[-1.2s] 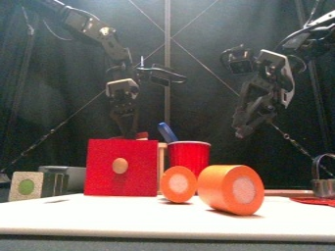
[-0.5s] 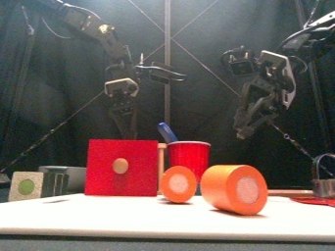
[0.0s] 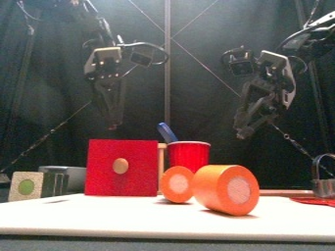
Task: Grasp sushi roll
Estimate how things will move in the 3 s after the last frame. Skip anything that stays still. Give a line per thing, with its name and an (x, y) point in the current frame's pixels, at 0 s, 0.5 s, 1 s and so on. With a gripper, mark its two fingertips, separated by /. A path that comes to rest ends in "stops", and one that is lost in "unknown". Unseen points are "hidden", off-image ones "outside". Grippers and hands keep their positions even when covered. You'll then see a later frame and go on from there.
large orange cylinder: (226, 190) (227, 190) (229, 190) (231, 190) (232, 190) (234, 190) (235, 190)
left gripper: (111, 129)/(120, 124) (92, 133)/(103, 129) (73, 138)/(87, 134) (54, 142)/(71, 139) (57, 158)/(70, 154) (61, 174)/(69, 169) (64, 191)/(69, 184)

